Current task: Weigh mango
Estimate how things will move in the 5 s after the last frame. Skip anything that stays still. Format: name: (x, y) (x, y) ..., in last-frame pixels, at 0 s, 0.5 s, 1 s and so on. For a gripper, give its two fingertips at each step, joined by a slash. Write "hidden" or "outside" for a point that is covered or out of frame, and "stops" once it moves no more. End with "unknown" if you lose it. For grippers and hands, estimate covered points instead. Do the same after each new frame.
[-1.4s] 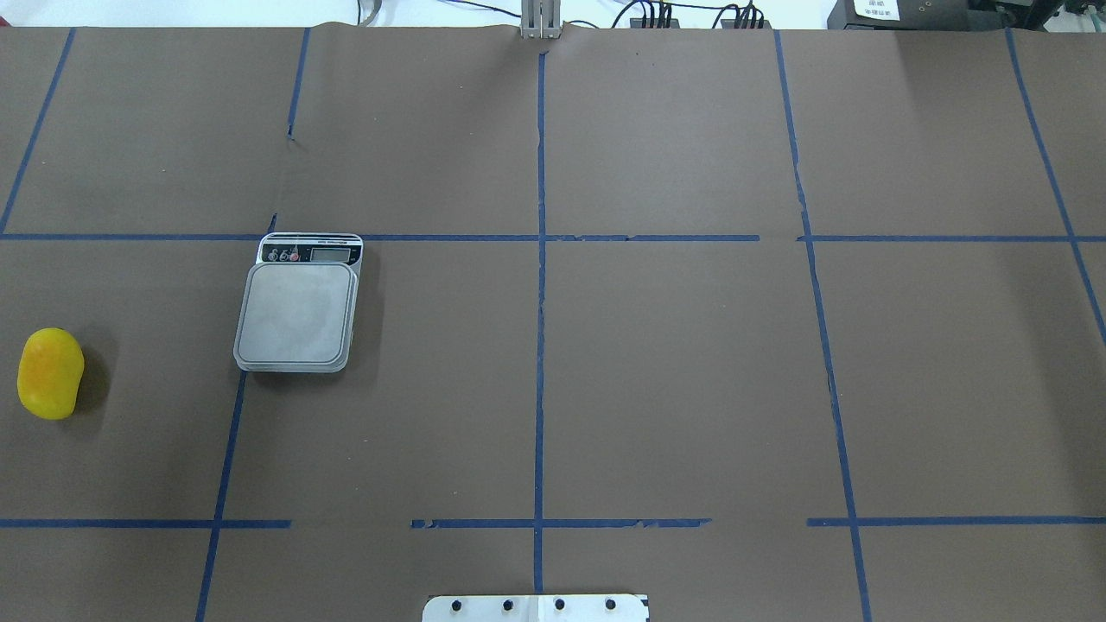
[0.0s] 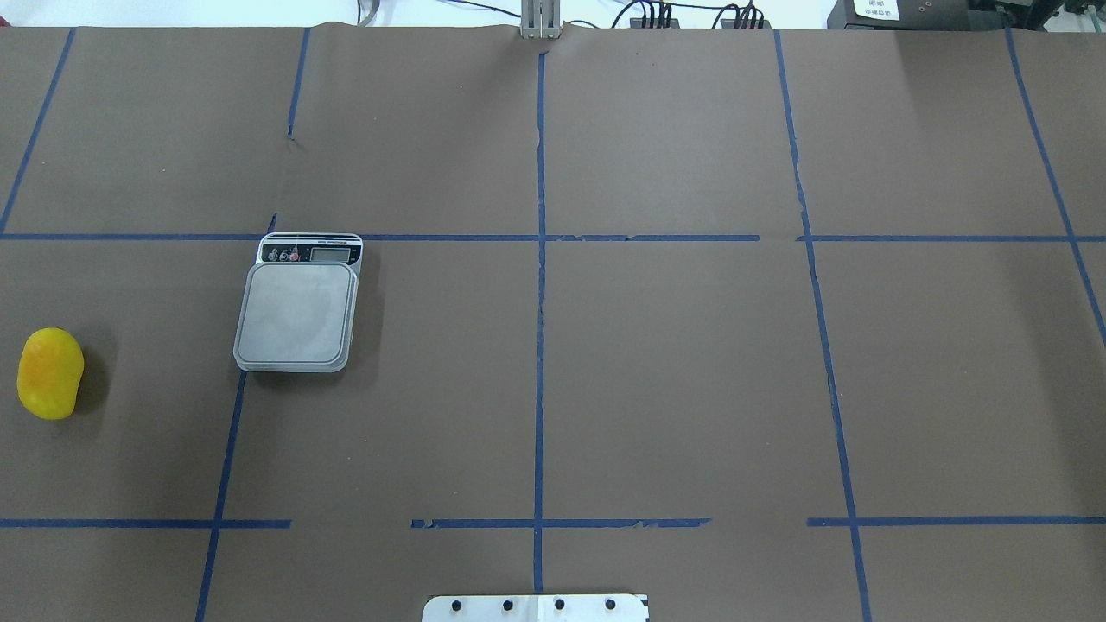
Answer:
yellow mango: (50, 373) (50, 373) (50, 373) (53, 369) (55, 365) (67, 353) (134, 298) (225, 259) (271, 280) (285, 292) (285, 292)
black robot gripper: outside outside (73, 335)/(0, 335) (79, 344)/(8, 343) (85, 352)/(17, 351) (100, 351)/(34, 349) (167, 293)/(102, 288) (257, 253)/(195, 247) (302, 276)/(241, 271) (315, 281)/(249, 282) (230, 219)/(151, 220)

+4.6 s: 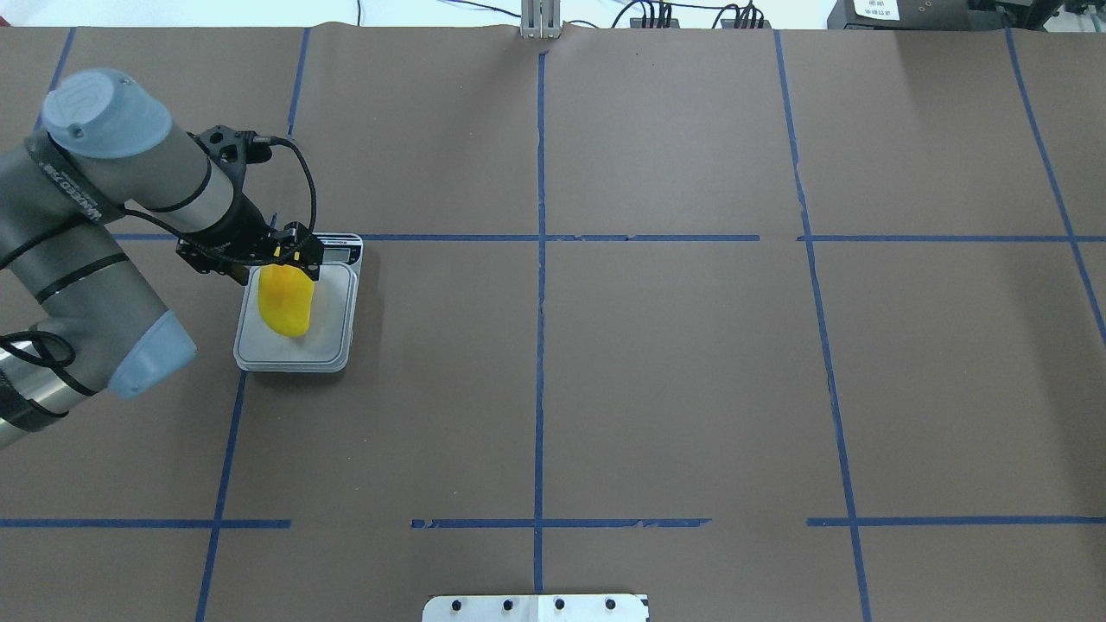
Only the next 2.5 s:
black robot gripper: (316, 273)/(244, 278) (213, 212)/(133, 211) (126, 176)/(43, 166) outside outside outside

